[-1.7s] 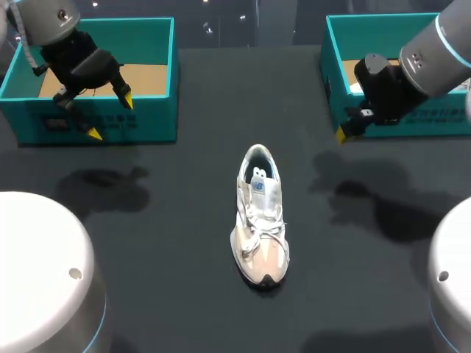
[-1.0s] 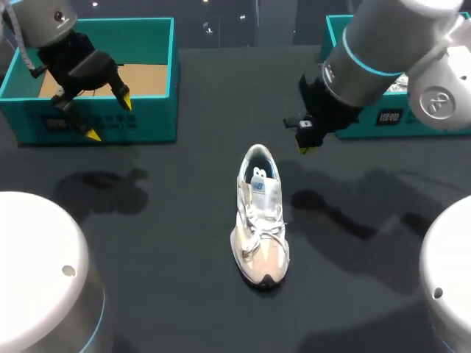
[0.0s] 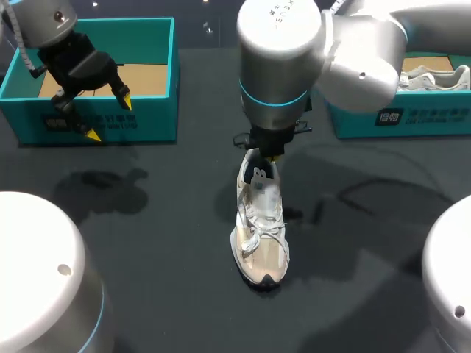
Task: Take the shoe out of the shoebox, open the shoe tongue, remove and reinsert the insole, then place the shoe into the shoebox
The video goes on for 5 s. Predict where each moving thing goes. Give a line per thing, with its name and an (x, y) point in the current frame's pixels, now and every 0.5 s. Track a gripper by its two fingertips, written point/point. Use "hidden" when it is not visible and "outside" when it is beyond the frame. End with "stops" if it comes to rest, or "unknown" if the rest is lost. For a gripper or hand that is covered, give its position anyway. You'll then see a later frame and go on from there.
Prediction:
robot's right gripper: (269, 159)/(269, 159) (263, 174)/(263, 174) (268, 174)/(268, 174) (266, 182)/(266, 182) (278, 180)/(278, 180) (268, 189)/(268, 189) (268, 174)/(268, 174) (262, 194)/(262, 194) (256, 178)/(256, 178) (258, 180)/(263, 179) (250, 187)/(270, 184)

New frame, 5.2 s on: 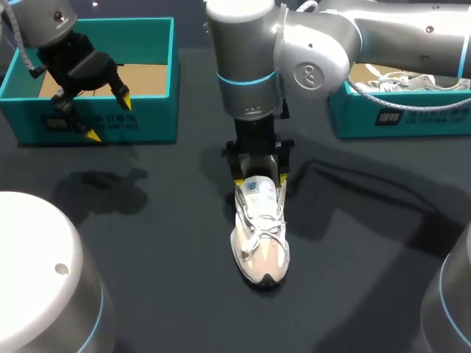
robot's right gripper: (245, 188)/(276, 184) (241, 189)/(280, 184) (242, 185)/(281, 180) (242, 182)/(282, 177) (249, 190)/(292, 186) (268, 204)/(284, 203) (261, 194)/(272, 193) (257, 190)/(270, 188) (254, 190)/(270, 188) (244, 180)/(276, 160) (246, 183)/(263, 152)

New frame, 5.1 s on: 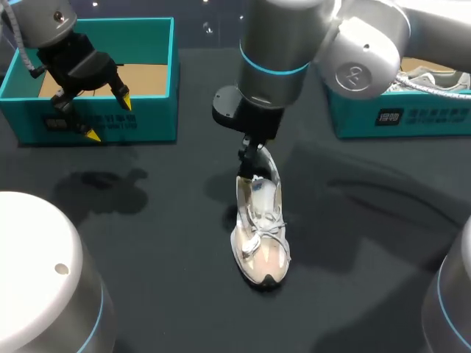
white and beige sneaker: (260, 219) (260, 219) (260, 219) (260, 219) (259, 221) (253, 213) (276, 184) (301, 154) (333, 117) (379, 67) (397, 46)
robot's right gripper: (246, 181)/(258, 148) (250, 169)/(248, 136) (254, 170)/(252, 139) (254, 179)/(251, 150) (253, 173)/(252, 161) (252, 163)/(252, 158) (269, 129)/(268, 124) (275, 120)/(274, 114) (323, 63)/(321, 58) (381, 14)/(379, 10) (391, 5)/outside

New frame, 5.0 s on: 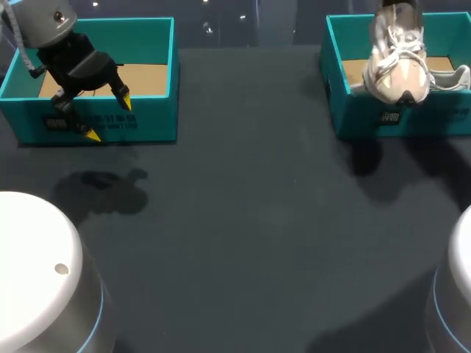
white and beige sneaker: (397, 46) (430, 24) (435, 11) (425, 6) (417, 7) (413, 16) (411, 21) (410, 29) (408, 38) (404, 45) (402, 51)
robot's right gripper: (391, 5)/outside outside outside outside outside outside outside (469, 20)/outside (461, 28)/(467, 26) (455, 36)/(461, 33) (450, 46)/(456, 44)

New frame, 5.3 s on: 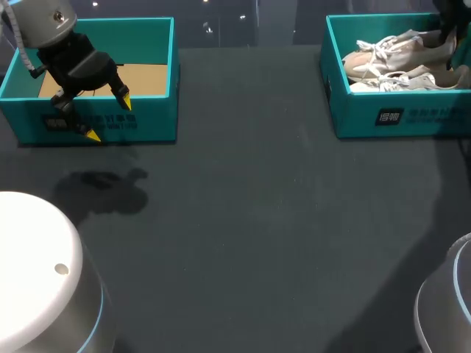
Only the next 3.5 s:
robot's left gripper: (125, 112)/(98, 140) (125, 112)/(98, 140) (125, 112)/(98, 140) (125, 112)/(98, 140) (124, 101)/(105, 131) (80, 85)/(79, 114) (64, 85)/(84, 109) (30, 86)/(65, 99)
robot's right gripper: (449, 50)/(454, 48) (447, 55)/(453, 53) (441, 56)/(455, 52) (429, 45)/(460, 37) (429, 32)/(462, 25) (428, 33)/(462, 24) (432, 41)/(467, 32) (433, 53)/(469, 45)

